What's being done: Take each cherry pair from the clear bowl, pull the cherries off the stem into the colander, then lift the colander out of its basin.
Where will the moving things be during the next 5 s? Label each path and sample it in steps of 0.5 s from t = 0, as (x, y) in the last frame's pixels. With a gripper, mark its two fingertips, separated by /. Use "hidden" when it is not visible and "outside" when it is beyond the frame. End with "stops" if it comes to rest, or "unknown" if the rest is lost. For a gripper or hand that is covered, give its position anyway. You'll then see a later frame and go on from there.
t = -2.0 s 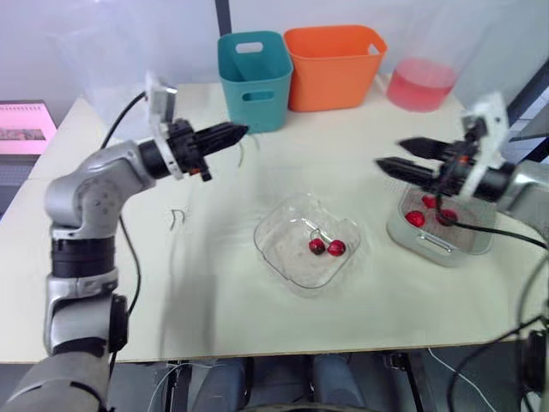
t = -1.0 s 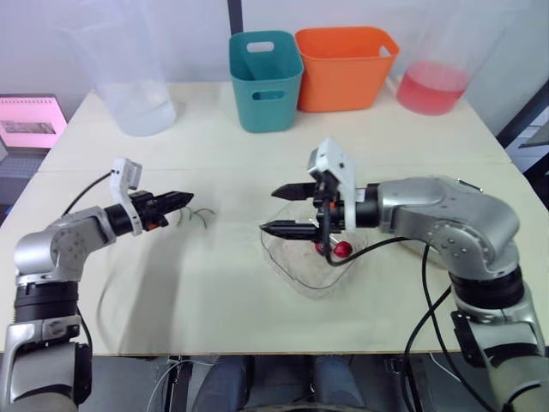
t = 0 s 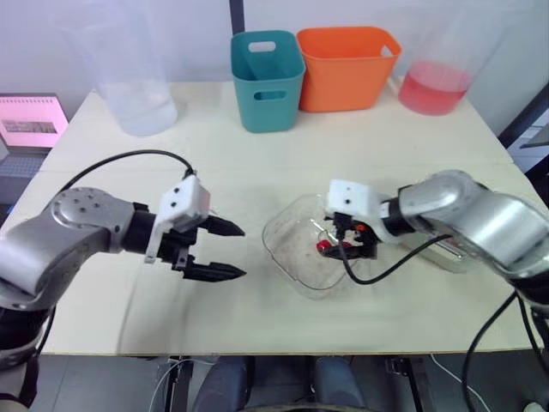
red cherry: (323, 247) (323, 247) hidden hidden hidden hidden (291, 246) (291, 246) (294, 212) (298, 177) (288, 142)
red cherry: (342, 249) (342, 249) (343, 250) (343, 252) (340, 253) (338, 254) (312, 249) (310, 249) (316, 215) (321, 181) (317, 146)
green forked cherry stem: (323, 235) hidden hidden hidden hidden hidden hidden (293, 236) (298, 198) (303, 159) (299, 123)
left gripper: (247, 273)/(245, 234) (255, 279)/(251, 239) (254, 273)/(249, 233) (254, 267)/(249, 229) (259, 265)/(254, 225) (266, 259)/(260, 219) (265, 255)/(258, 215) (244, 266)/(239, 227) (255, 216)/(247, 184) (267, 167)/(254, 141) (286, 108)/(269, 94)
right gripper: (321, 252)/(328, 225) (322, 261)/(320, 239) (323, 258)/(323, 237) (325, 257)/(326, 237) (329, 264)/(325, 243) (345, 261)/(328, 244) (307, 264)/(307, 239) (315, 265)/(316, 233) (318, 228)/(320, 201) (321, 191)/(324, 169) (314, 154)/(315, 136)

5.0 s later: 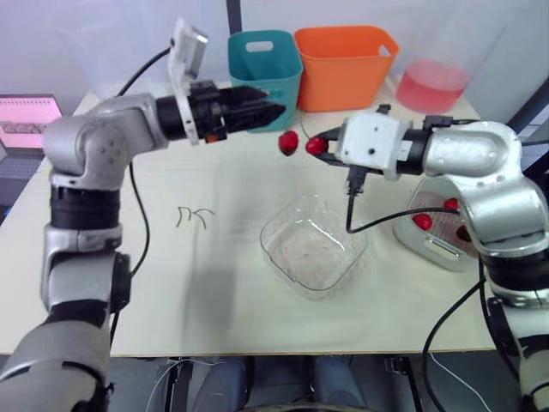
red cherry: (288, 142) (280, 140) (278, 136) (266, 146) (270, 160) (269, 165) (272, 165) (274, 166) (274, 169) (273, 174) (272, 179)
red cherry: (317, 146) (309, 141) (300, 138) (294, 150) (297, 166) (296, 175) (298, 182) (300, 188) (336, 194) (394, 198) (452, 203)
dark red cherry: (468, 233) (468, 233) (468, 233) (470, 234) (470, 234) (470, 234) hidden hidden hidden hidden (479, 236)
green forked cherry stem: (299, 123) (291, 120) (284, 116) (272, 128) (276, 143) (278, 149) (281, 151) (284, 152) (286, 157) (286, 163) (286, 169)
left gripper: (286, 108)/(269, 94) (315, 113)/(303, 105) (309, 102)/(306, 100) (298, 112)/(296, 110) (305, 131)/(303, 128) (306, 139)/(304, 136) (308, 138)/(305, 135) (310, 137)/(307, 134) (310, 142)/(307, 139) (308, 150)/(306, 147) (307, 159)/(305, 155)
right gripper: (314, 154)/(315, 136) (306, 151)/(307, 131) (300, 161)/(304, 127) (298, 169)/(314, 133) (280, 186)/(292, 156) (278, 195)/(290, 165) (281, 197)/(291, 174) (284, 198)/(291, 183) (321, 199)/(327, 188) (379, 198)/(387, 190) (437, 197)/(447, 192)

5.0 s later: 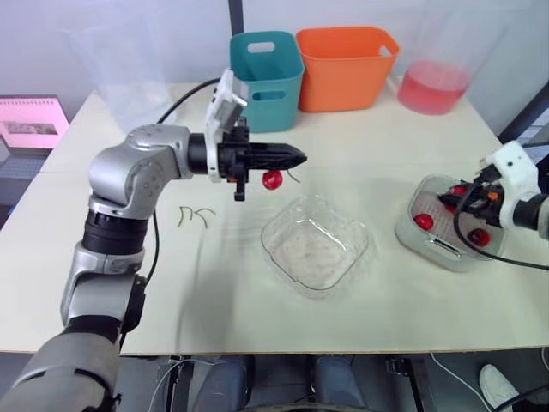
red cherry: (272, 179) (269, 171) (269, 166) (270, 171) (275, 168) (286, 177) (319, 184) (461, 200) (446, 227) (448, 230) hidden
red cherry: (452, 203) (435, 206) hidden hidden hidden hidden hidden (437, 205) (437, 205) hidden hidden
green forked cherry stem: (286, 169) (282, 158) (279, 150) (281, 155) (285, 156) (285, 156) (281, 157) (278, 175) (274, 175) (218, 183) (169, 243)
left gripper: (307, 159)/(305, 155) (304, 145)/(301, 142) (304, 135)/(301, 131) (306, 144)/(304, 141) (310, 142)/(307, 140) (308, 138)/(305, 136) (299, 139)/(297, 136) (297, 163)/(294, 161) (294, 162)/(292, 160) (230, 170)/(227, 167) (183, 227)/(180, 224)
right gripper: (437, 197)/(447, 192) (395, 155)/(421, 136) (269, 185)/(285, 161) (245, 185)/(264, 160) (251, 175)/(257, 165) (265, 182)/(271, 172) (299, 191)/(305, 180) (441, 203)/(449, 195) (439, 211)/(468, 189) (293, 211)/(304, 169) (257, 234)/(268, 191)

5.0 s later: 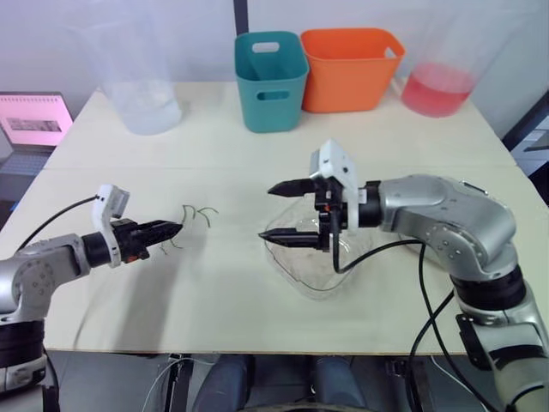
red cherry: hidden hidden hidden hidden (454, 231) (454, 231) (454, 231) (461, 224) (474, 203) (476, 201) (442, 187)
red cherry: hidden hidden hidden hidden (439, 206) (439, 206) (439, 206) (445, 207) (456, 186) (457, 184) (422, 173)
red cherry: hidden hidden hidden hidden (425, 223) (425, 223) (425, 223) (433, 218) (444, 198) (446, 195) (414, 187)
red cherry: hidden hidden hidden hidden (457, 207) (457, 207) (457, 207) (461, 203) (474, 179) (475, 178) (439, 167)
dark red cherry: hidden hidden hidden hidden hidden hidden hidden (482, 229) (497, 207) (498, 205) (453, 192)
green forked cherry stem: (169, 243) (141, 276) stops
pale green colander: (452, 222) (452, 222) (452, 222) (452, 222) (452, 222) (452, 222) (452, 222) (459, 213) (469, 191) (470, 187) (433, 173)
left gripper: (183, 227)/(180, 224) (181, 193)/(157, 178) (208, 216)/(194, 188) (236, 239)/(231, 198) (263, 263)/(269, 208) (267, 261)/(270, 206) (270, 258)/(272, 205) (268, 249)/(269, 197) (268, 239)/(267, 191) (263, 226)/(259, 183) (259, 219)/(252, 179)
right gripper: (257, 234)/(268, 191) (299, 201)/(317, 167) (344, 219)/(358, 190) (388, 237)/(399, 213) (432, 256)/(440, 237) (434, 254)/(442, 239) (436, 253)/(444, 240) (449, 245)/(456, 237) (464, 227)/(470, 220) (467, 227)/(473, 219) (429, 211)/(435, 203)

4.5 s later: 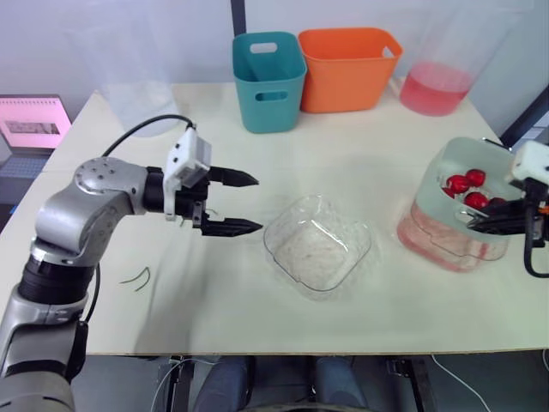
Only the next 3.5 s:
red cherry: (476, 201) (442, 187) (408, 173) (374, 160) (367, 171) (362, 179) stops
red cherry: (457, 184) (422, 173) (387, 163) (353, 152) (345, 168) (341, 178) stops
red cherry: (446, 195) (414, 187) (382, 178) (350, 170) (344, 184) (341, 192) stops
red cherry: (475, 178) (439, 167) (402, 156) (365, 145) (357, 160) (353, 169) stops
dark red cherry: (498, 205) (453, 192) (409, 179) (365, 166) (362, 180) (360, 188) stops
pale green colander: (470, 187) (433, 173) (397, 159) (360, 144) (352, 162) (347, 173) stops
left gripper: (263, 226)/(259, 183) (259, 219)/(252, 179) (254, 213)/(245, 174) (250, 206)/(238, 170) (245, 210)/(232, 174) (227, 209)/(209, 177) (189, 200)/(160, 177) (181, 218)/(152, 198)
right gripper: (467, 227)/(473, 219) (429, 211)/(435, 203) (392, 196)/(398, 188) (355, 181)/(360, 173) (352, 195)/(357, 182) (385, 203)/(396, 188) (469, 203)/(501, 189) (488, 203)/(521, 193)

